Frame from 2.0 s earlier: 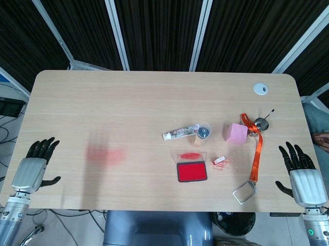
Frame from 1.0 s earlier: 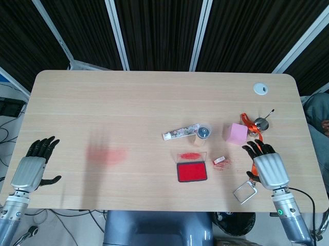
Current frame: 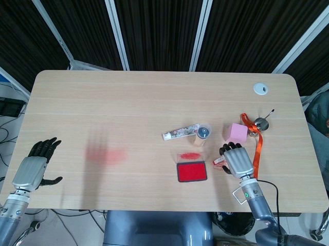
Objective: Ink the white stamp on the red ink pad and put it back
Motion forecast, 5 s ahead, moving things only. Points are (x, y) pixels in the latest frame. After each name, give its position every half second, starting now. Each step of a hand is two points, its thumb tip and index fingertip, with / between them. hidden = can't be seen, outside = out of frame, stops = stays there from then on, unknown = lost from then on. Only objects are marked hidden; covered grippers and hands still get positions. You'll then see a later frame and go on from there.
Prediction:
small white stamp: (219, 160) (219, 160) (219, 160) (219, 160) (219, 160) (218, 160) (218, 160) (219, 163) (207, 173) (195, 175) (192, 173)
right robot hand: (224, 167)/(221, 154) (221, 166)/(218, 154) (220, 165)/(217, 155) (219, 165)/(217, 156) (218, 164)/(217, 157) (217, 163)/(216, 158) (216, 163)/(216, 158) (216, 165)/(216, 160) (205, 176)/(204, 170) (193, 178)/(192, 173) (190, 176)/(189, 171)

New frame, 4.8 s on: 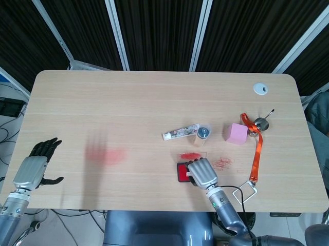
small white stamp: (192, 174) (193, 173) (193, 172) (193, 171) (193, 170) (194, 171) (201, 168) (213, 165) (219, 165) stops
right robot hand: (190, 177)/(189, 171) (191, 176)/(189, 170) (191, 175)/(189, 170) (190, 174)/(189, 168) (191, 173)/(189, 168) (191, 174)/(190, 169) (198, 170)/(198, 165) (211, 168)/(210, 162) (216, 168)/(216, 162) stops

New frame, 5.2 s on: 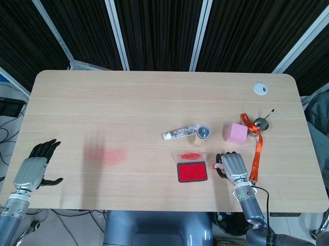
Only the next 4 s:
right robot hand: (218, 169)/(218, 162) (219, 169)/(219, 163) (220, 169)/(219, 163) (220, 170)/(220, 163) (220, 170)/(220, 164) (222, 170)/(219, 159) (223, 175)/(219, 155) (231, 175)/(227, 148) (242, 175)/(238, 141)

